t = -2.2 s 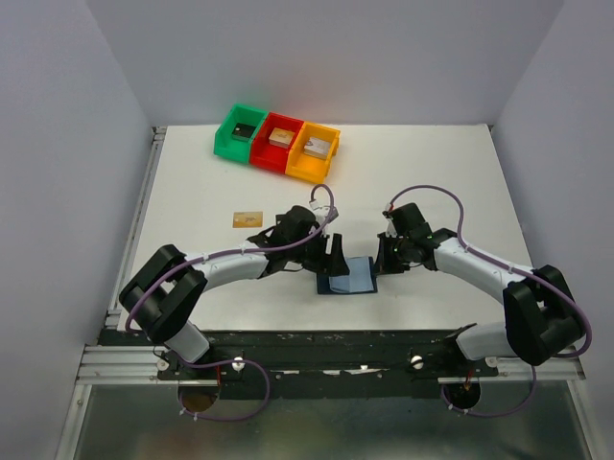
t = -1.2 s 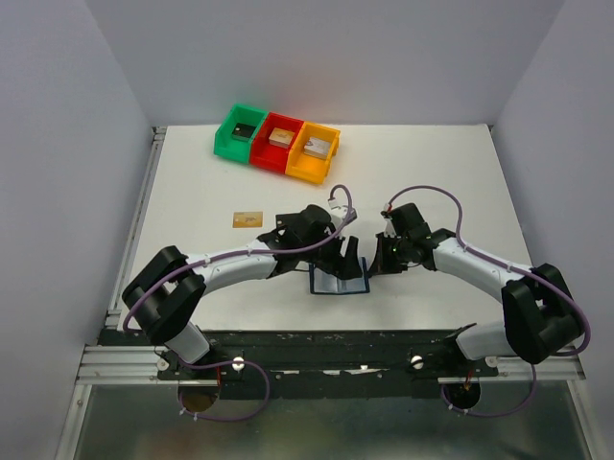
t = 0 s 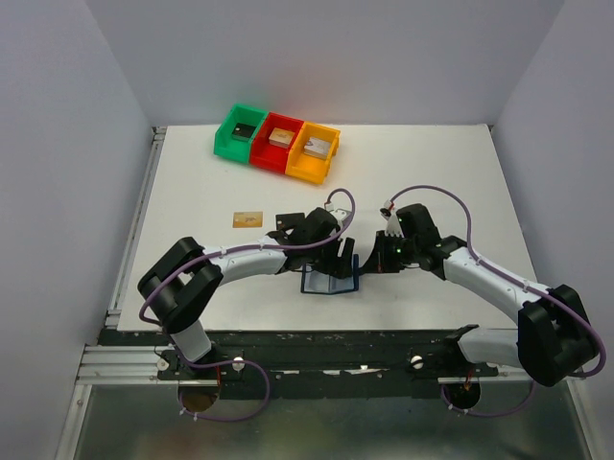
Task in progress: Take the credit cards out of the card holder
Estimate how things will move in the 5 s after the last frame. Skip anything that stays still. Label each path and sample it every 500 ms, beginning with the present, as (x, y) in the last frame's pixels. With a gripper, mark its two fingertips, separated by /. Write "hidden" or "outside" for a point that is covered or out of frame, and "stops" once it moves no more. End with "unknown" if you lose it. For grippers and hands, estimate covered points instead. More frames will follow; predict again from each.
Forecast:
robot's left gripper: (332, 266)/(352, 274) (331, 267)/(349, 274) (325, 262)/(344, 268) (319, 258)/(340, 264) (328, 264)/(350, 273) (327, 263)/(350, 274) (325, 258)/(349, 269) (325, 262)/(348, 272) (316, 259)/(340, 270) (304, 242)/(331, 252) (316, 256)/(340, 266)

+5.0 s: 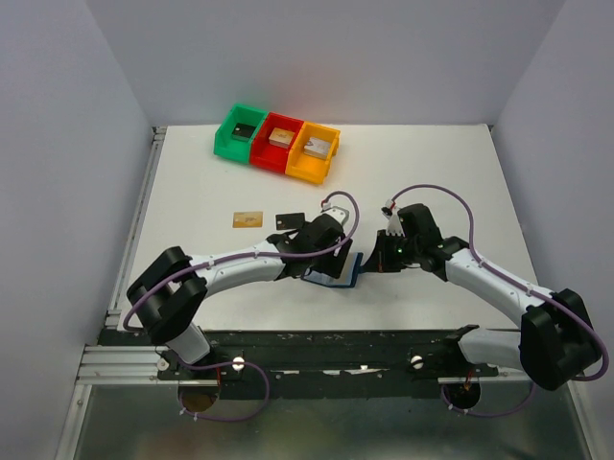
robot's left gripper: (316, 256)/(340, 266) (316, 264)/(339, 274) (310, 266)/(331, 272) (316, 269)/(335, 275) (308, 262)/(330, 268) (309, 264)/(330, 269) (311, 269)/(331, 274) (323, 271)/(342, 277) (331, 271)/(348, 280) (335, 272)/(352, 282) (340, 271)/(358, 281)

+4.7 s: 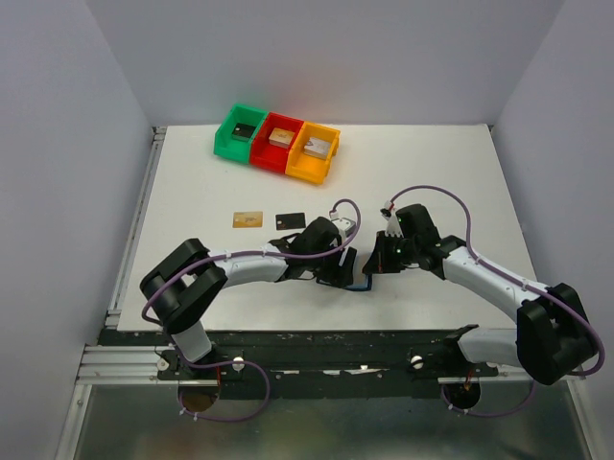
robot's left gripper: (335, 272)/(353, 282) (345, 270)/(362, 281) (354, 273)/(369, 286) (319, 269)/(337, 274) (320, 271)/(339, 276) (340, 274)/(357, 283) (357, 279)/(371, 291) (357, 285)/(370, 300) (322, 269)/(343, 278) (315, 272)/(337, 279) (312, 268)/(335, 275)
robot's right gripper: (365, 270)/(365, 270) (364, 270)/(364, 270) (366, 272)/(366, 272) (367, 272)/(367, 272) (367, 272)/(367, 272) (367, 273)/(367, 273) (368, 274)/(368, 274) (370, 278)/(370, 278) stops

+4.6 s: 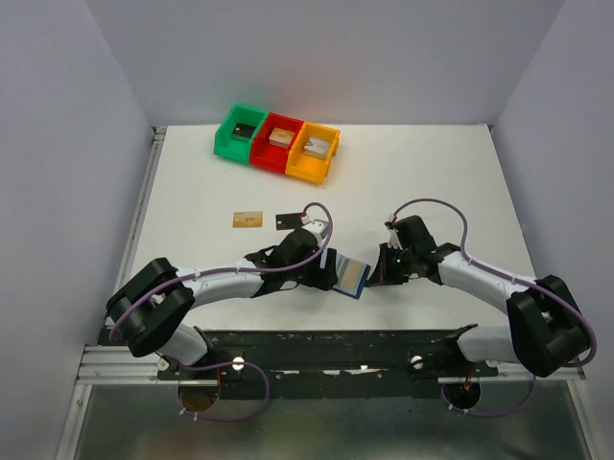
robot's left gripper: (315, 272)/(337, 280) (312, 267)/(335, 273) (311, 271)/(334, 278) (320, 273)/(341, 281) (337, 276)/(355, 286) (355, 279)/(371, 291) (365, 286)/(379, 302) (360, 254)/(374, 272) (311, 253)/(313, 253) (308, 256)/(310, 256) (305, 257)/(308, 257)
robot's right gripper: (370, 282)/(370, 282) (370, 282)/(370, 282) (370, 283)/(370, 283) (370, 284)/(370, 284) (369, 284)/(369, 284) (369, 284)/(369, 284) (370, 283)/(374, 284) (378, 269)/(385, 270) (349, 260)/(352, 261) (331, 263)/(334, 264) (330, 267)/(333, 269)

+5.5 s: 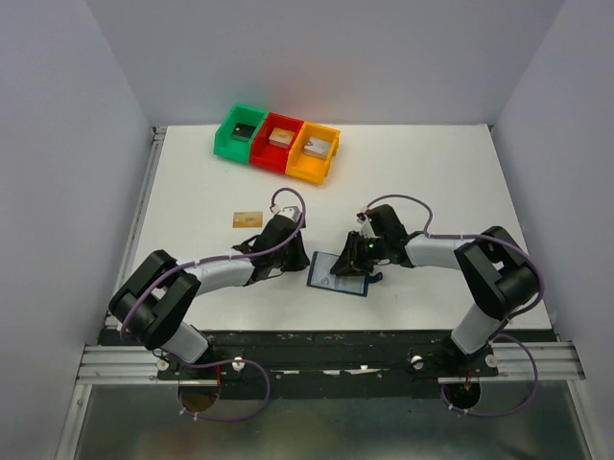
robot's left gripper: (306, 261)/(309, 261) (306, 266)/(309, 266) (316, 258)/(318, 258) (314, 265)/(315, 265) (316, 266)/(316, 266) (318, 267)/(318, 267) stops
robot's right gripper: (332, 271)/(336, 273) (333, 271)/(338, 273) (332, 271)/(338, 273) (331, 270)/(337, 272) (332, 269)/(338, 272) (335, 269)/(341, 272) (336, 269)/(339, 272) (340, 271)/(340, 271) (345, 270)/(345, 270) (339, 267)/(345, 270) (338, 269)/(342, 271)

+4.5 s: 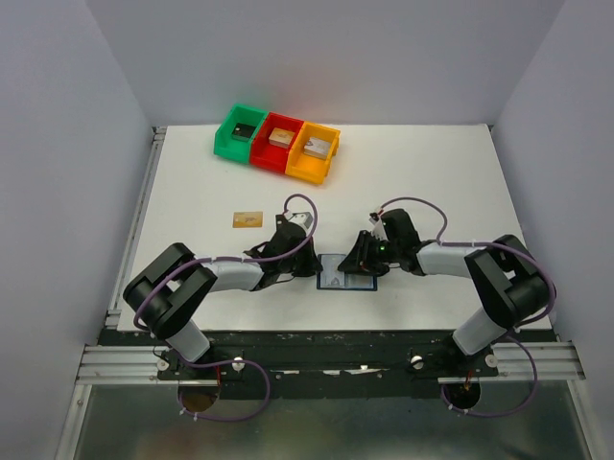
silver credit card: (335, 272) (336, 273) (336, 273) (337, 273) (340, 274) (344, 272) (348, 270) (351, 270) (363, 270) (372, 257) (355, 263)
robot's left gripper: (322, 267)/(322, 267) (322, 268)/(322, 268) (323, 268)/(323, 268) (326, 268)/(326, 268) (326, 269)/(326, 269) (325, 268)/(325, 268) (325, 268)/(325, 268) (325, 268)/(325, 268) (325, 269)/(325, 269) (317, 272)/(317, 272) (309, 240)/(325, 247)
robot's right gripper: (339, 267)/(345, 270) (338, 269)/(341, 271) (335, 270)/(339, 273) (334, 272)/(337, 274) (338, 272)/(341, 274) (343, 270)/(345, 272) (348, 269)/(349, 270) (352, 271)/(352, 271) (363, 271)/(363, 271) (374, 258)/(374, 258) (354, 269)/(354, 269)

